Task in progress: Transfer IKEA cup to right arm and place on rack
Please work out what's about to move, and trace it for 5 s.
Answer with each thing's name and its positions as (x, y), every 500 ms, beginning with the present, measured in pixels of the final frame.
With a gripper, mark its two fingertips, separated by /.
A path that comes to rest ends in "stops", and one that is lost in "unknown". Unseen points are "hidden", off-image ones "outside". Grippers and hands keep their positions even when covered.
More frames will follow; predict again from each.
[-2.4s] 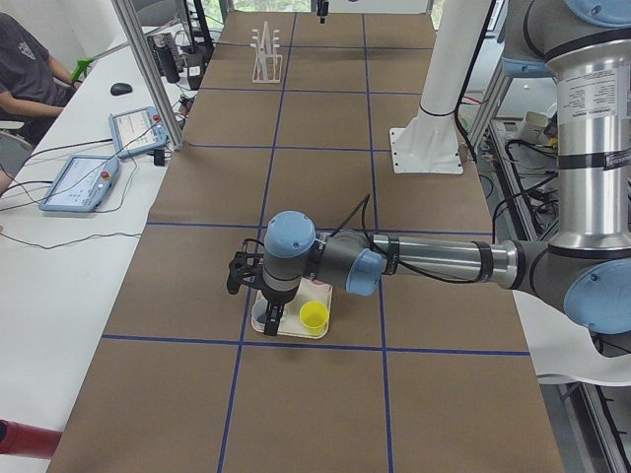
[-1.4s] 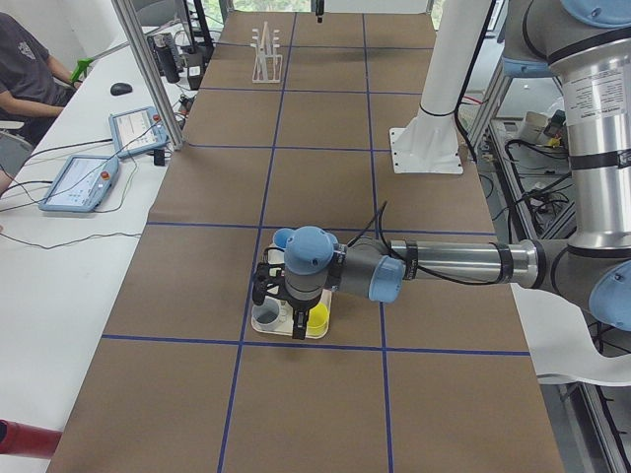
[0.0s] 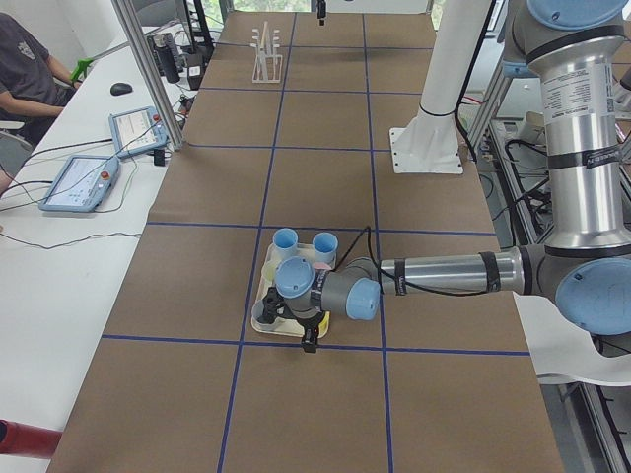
yellow cup: (314, 317) hidden hidden hidden hidden hidden hidden hidden hidden hidden (307, 61)
robot's left gripper: (315, 344)/(320, 313) (307, 352)/(312, 323) (308, 338)/(309, 330) (307, 302)/(307, 301) (288, 276)/(288, 275) (275, 211)/(274, 210) (278, 157)/(278, 156) (289, 121)/(289, 120) (297, 95)/(297, 94) (303, 80)/(303, 80) (311, 70)/(310, 70)
robot's right gripper: (323, 27)/(321, 20) (324, 28)/(321, 22) (324, 29)/(322, 23) (324, 29)/(321, 24) (320, 36)/(318, 32) (309, 44)/(308, 40) (298, 54)/(299, 53) (296, 65)/(299, 67) (300, 61)/(304, 71) (305, 44)/(310, 63) (311, 40)/(315, 62)

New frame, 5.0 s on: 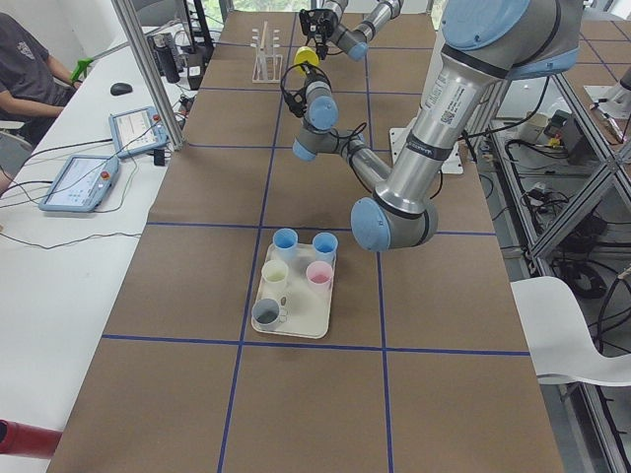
yellow cup: (307, 61) (311, 60) (314, 58) (316, 55) (315, 50) (308, 44) (296, 37) (287, 31) stops
robot's left gripper: (312, 70)/(311, 69) (321, 65)/(321, 65) (324, 65)/(324, 64) (329, 67)/(323, 58) (333, 74)/(319, 54) (314, 93)/(301, 72) (293, 124)/(281, 100) (284, 152)/(274, 126) (281, 158)/(271, 131) stops
robot's right gripper: (311, 40)/(316, 62) (315, 40)/(319, 63) (317, 41)/(321, 64) (317, 46)/(320, 62) (318, 40)/(320, 57) (310, 31)/(312, 47) (294, 25)/(295, 37) (291, 20)/(290, 24) (290, 21)/(289, 22) (288, 27)/(288, 27) (286, 31)/(286, 29)

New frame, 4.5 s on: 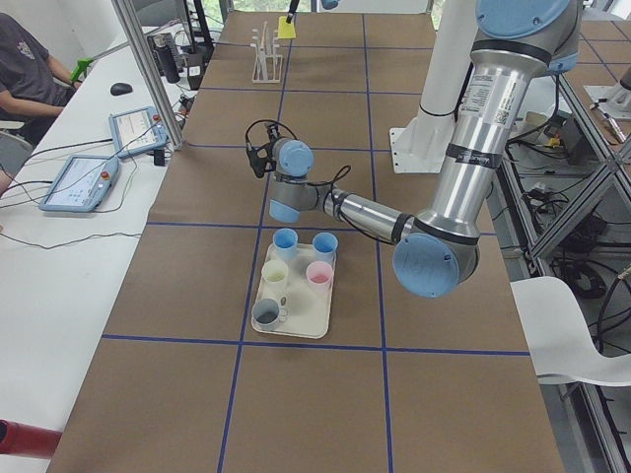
yellow cup: (286, 28) (283, 31) (281, 35) (280, 38) (280, 42) (276, 52) stops
robot's left gripper: (280, 158)/(271, 132) (280, 158)/(271, 132) (280, 159)/(271, 133) (280, 159)/(270, 133) (280, 159)/(270, 133) (280, 160)/(270, 134) (279, 165)/(269, 138) (274, 198)/(269, 169) (261, 248)/(263, 218) (250, 310)/(260, 279) (257, 341)/(265, 310)
robot's right gripper: (288, 27)/(288, 27) (286, 31)/(286, 29) (284, 33)/(283, 31) (282, 36)/(282, 33) (283, 40)/(282, 37) (282, 42)/(281, 36) (283, 42)/(282, 37) (286, 38)/(285, 34) stops

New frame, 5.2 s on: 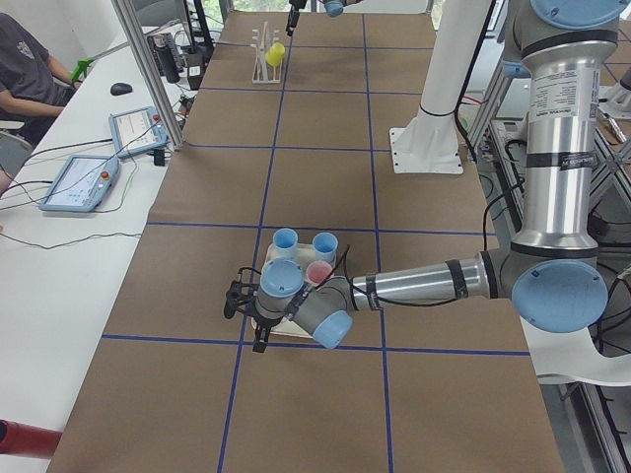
robot's left gripper: (258, 343)/(265, 312) (263, 342)/(269, 314) (267, 335)/(269, 325) (271, 318)/(271, 317) (260, 302)/(261, 301) (263, 250)/(263, 249) (272, 178)/(271, 177) (297, 122)/(297, 121) (318, 83)/(318, 82) (330, 67)/(330, 67) (337, 60)/(336, 59)
robot's right gripper: (290, 38)/(289, 34) (296, 40)/(294, 36) (299, 42)/(297, 38) (299, 42)/(297, 38) (298, 41)/(296, 37) (296, 37)/(296, 35) (296, 32)/(298, 35) (299, 27)/(300, 35) (301, 23)/(302, 36) (310, 24)/(311, 42) (316, 22)/(317, 43)

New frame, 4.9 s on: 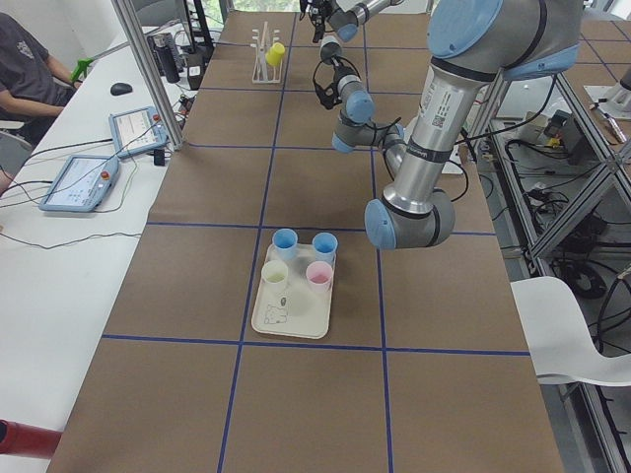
grey cup: (330, 48) (332, 47) (333, 46) (334, 45) (335, 45) (336, 44) (336, 43) (336, 42) (319, 40) (300, 32) (290, 23)
robot's left gripper: (336, 60)/(336, 60) (337, 59)/(336, 58) (337, 57)/(337, 56) (339, 56)/(339, 55) (342, 55)/(341, 55) (342, 55)/(342, 54) (343, 55)/(342, 54) (343, 62)/(335, 48) (320, 84)/(308, 62) (287, 117)/(280, 91) (254, 150)/(250, 122)
robot's right gripper: (314, 22)/(316, 43) (322, 26)/(324, 48) (328, 30)/(330, 53) (330, 29)/(332, 52) (332, 29)/(334, 52) (333, 29)/(335, 53) (334, 33)/(335, 52) (333, 32)/(335, 50) (320, 28)/(320, 44) (299, 26)/(298, 36) (288, 13)/(287, 18)

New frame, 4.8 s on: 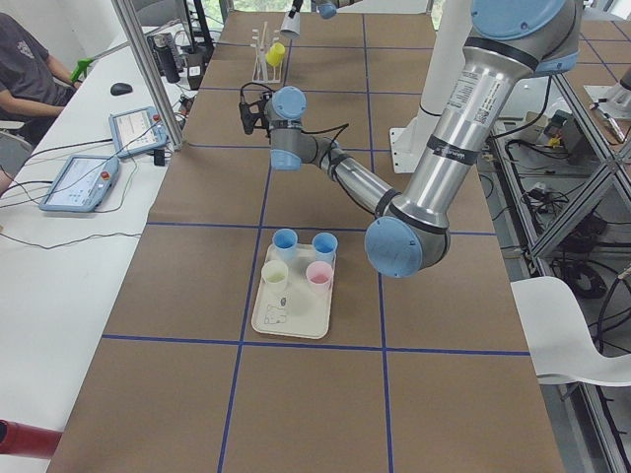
grey cup: (291, 26) (288, 20) (286, 14) (284, 13) (281, 19) (279, 25) (278, 31) (275, 35) (273, 38) stops
robot's left gripper: (270, 134)/(264, 107) (242, 164)/(240, 136) (235, 189)/(235, 162) (234, 209)/(235, 181) (233, 220)/(235, 192) (235, 223)/(237, 195) (235, 223)/(238, 196) (236, 223)/(238, 196) (236, 223)/(238, 196) (236, 223)/(238, 196) (238, 228)/(241, 201)
robot's right gripper: (292, 20)/(291, 27) (286, 12)/(285, 14) (286, 11)/(284, 9) (286, 12)/(283, 8) (283, 16)/(280, 12) (280, 23)/(277, 18) (279, 29)/(276, 24) (276, 32)/(273, 26) (277, 34)/(274, 29) stops

